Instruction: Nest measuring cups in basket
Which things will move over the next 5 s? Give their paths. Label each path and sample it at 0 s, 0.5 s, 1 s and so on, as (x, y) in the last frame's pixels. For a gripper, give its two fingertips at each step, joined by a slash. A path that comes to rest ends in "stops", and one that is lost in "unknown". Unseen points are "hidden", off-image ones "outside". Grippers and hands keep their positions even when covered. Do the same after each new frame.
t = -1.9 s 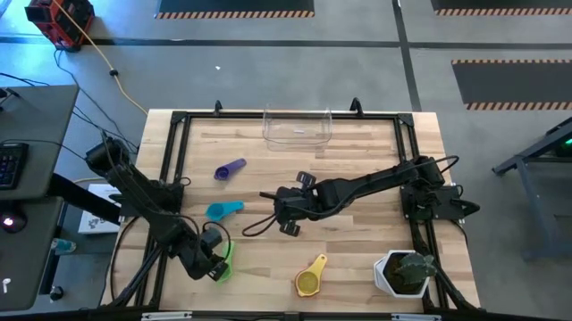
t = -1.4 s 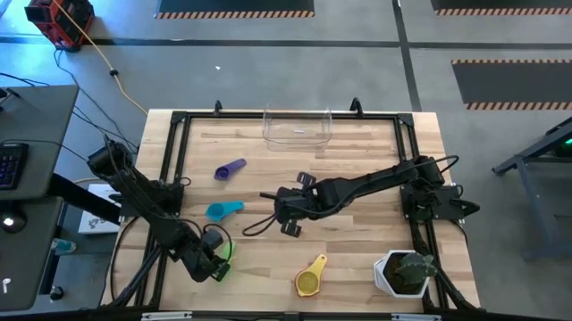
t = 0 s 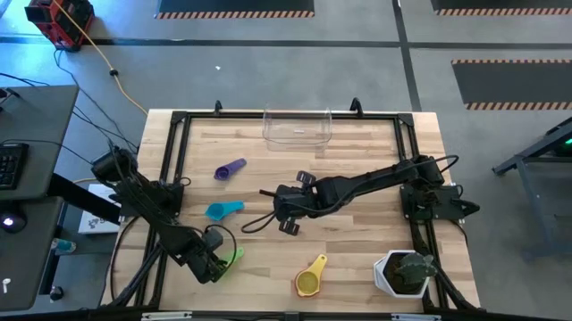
green measuring cup: (224, 266) (232, 262) (258, 237) (264, 234) (266, 235) (267, 236) (269, 237) (272, 236) (275, 236) (275, 241) (275, 242)
robot's left gripper: (209, 261)/(212, 264) (218, 259)/(218, 259) (248, 237)/(248, 237) (255, 230)/(255, 231) (254, 233)/(254, 234) (259, 235)/(260, 236) (259, 236)/(259, 237) (260, 237)/(261, 237) (265, 234)/(265, 235) (264, 232)/(267, 235) (261, 225)/(263, 227)
robot's right gripper: (284, 204)/(286, 200) (284, 204)/(285, 200) (286, 193)/(288, 190) (291, 185)/(294, 182) (292, 184)/(294, 182) (293, 185)/(295, 182) (293, 185)/(295, 182) (293, 185)/(295, 182) (293, 185)/(295, 182) (293, 185)/(295, 182) (290, 196)/(293, 193)

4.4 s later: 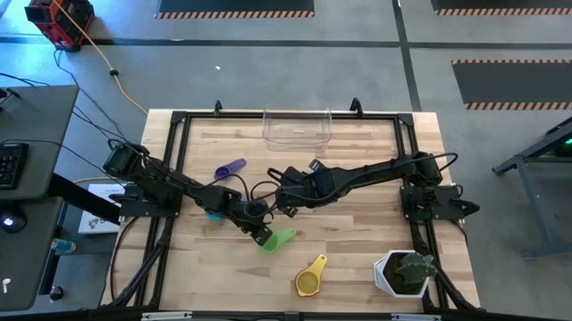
green measuring cup: (275, 241) (275, 242) (274, 244) (273, 248) (273, 249) (273, 249) (274, 247) (279, 243) (293, 256) (302, 269) (309, 280)
robot's left gripper: (264, 233)/(266, 235) (263, 229)/(265, 232) (250, 210)/(252, 212) (245, 197)/(247, 200) (241, 196)/(242, 199) (240, 196)/(241, 199) (240, 196)/(241, 199) (239, 196)/(241, 199) (237, 201)/(239, 203) stops
robot's right gripper: (293, 185)/(295, 182) (293, 192)/(295, 189) (284, 210)/(287, 207) (277, 222)/(280, 218) (271, 228)/(277, 223) (275, 233)/(281, 229) (276, 231)/(281, 228) (278, 228)/(279, 227) (279, 244)/(279, 244) (294, 276)/(294, 276) (298, 280)/(298, 280)

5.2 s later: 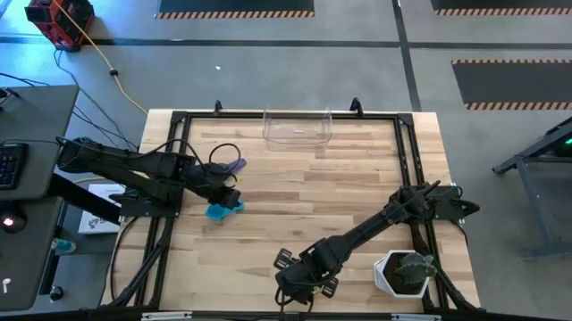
blue measuring cup: (223, 210) (223, 210) (223, 210) (223, 210) (223, 210) (223, 210) (222, 211) (240, 210) (256, 208) (266, 206) (273, 206)
robot's left gripper: (236, 204)/(239, 205) (236, 204)/(239, 205) (236, 201)/(239, 202) (209, 200)/(212, 202) (209, 201)/(211, 204) (208, 204)/(210, 207) (207, 206)/(209, 207) (233, 210)/(233, 210) (249, 203)/(249, 203) (262, 200)/(262, 200) (262, 200)/(263, 201)
robot's right gripper: (299, 280)/(298, 279) (301, 281)/(297, 279) (292, 266)/(289, 263) (283, 245)/(282, 241) (277, 232)/(277, 228) (273, 228)/(273, 224) (272, 224)/(272, 220) (277, 197)/(278, 193) (285, 158)/(288, 155) (286, 146)/(289, 143) (286, 147)/(289, 143)

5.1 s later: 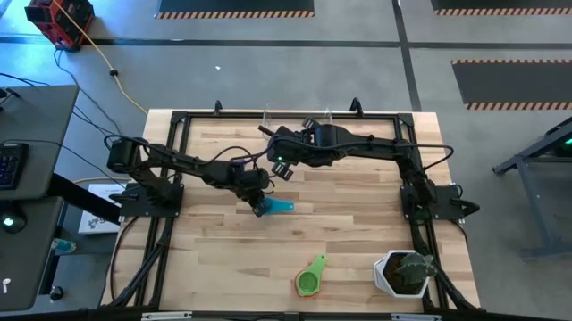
robot's left gripper: (262, 200)/(263, 201) (262, 201)/(264, 204) (256, 193)/(259, 196) (234, 179)/(237, 183) (226, 179)/(228, 182) stops
robot's right gripper: (286, 147)/(289, 144) (286, 148)/(289, 144) (286, 150)/(288, 147) (282, 168)/(284, 165) (268, 191)/(270, 186) (261, 200)/(263, 192) (266, 204)/(268, 197) (263, 199)/(265, 192) (264, 201)/(266, 194) (266, 203)/(267, 196) (268, 204)/(270, 198)

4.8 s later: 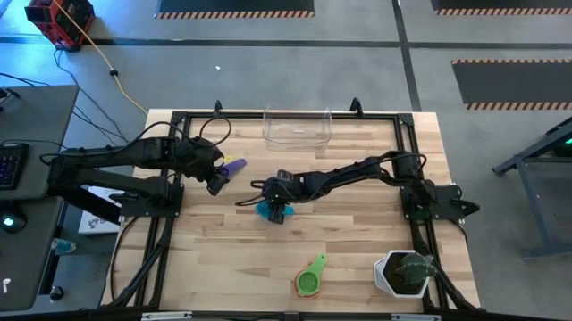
blue measuring cup: (273, 210) (276, 210) (276, 225) (289, 252) (305, 277) (305, 279) (306, 277) stops
robot's right gripper: (267, 203)/(269, 196) (269, 204)/(270, 203) (260, 209)/(260, 209) (280, 247)/(280, 246) (297, 275)/(297, 275) (294, 271)/(294, 271) (296, 269)/(296, 269) (300, 272)/(300, 272) (300, 272)/(300, 271) (299, 271)/(297, 266) (273, 237)/(273, 232)

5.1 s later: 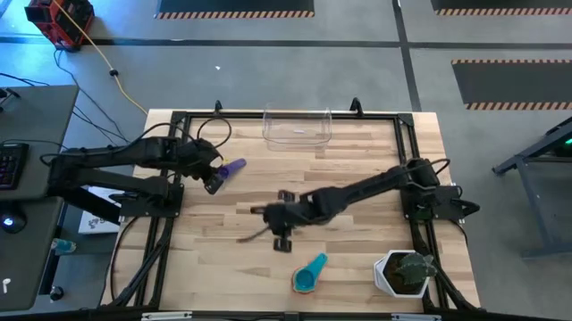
purple measuring cup: (230, 169) (230, 169) (230, 169) (230, 169) (230, 169) (232, 176) (237, 194) (238, 218) (243, 234) (246, 241) (248, 241)
robot's left gripper: (218, 173)/(222, 177) (219, 169)/(223, 173) (216, 166)/(220, 169) (215, 167)/(219, 171) (217, 168)/(220, 172) (219, 170)/(219, 170) (225, 183)/(225, 183) (224, 214)/(224, 214) (227, 233)/(227, 233) (239, 229)/(239, 229) (239, 228)/(239, 229)
robot's right gripper: (269, 230)/(269, 225) (262, 205)/(263, 200) (262, 188)/(264, 184) (263, 180)/(264, 175) (263, 180)/(265, 176) (263, 180)/(265, 176) (263, 181)/(266, 177) (272, 184)/(275, 180) (275, 195)/(278, 192) (271, 200)/(274, 197) (271, 200)/(274, 196)

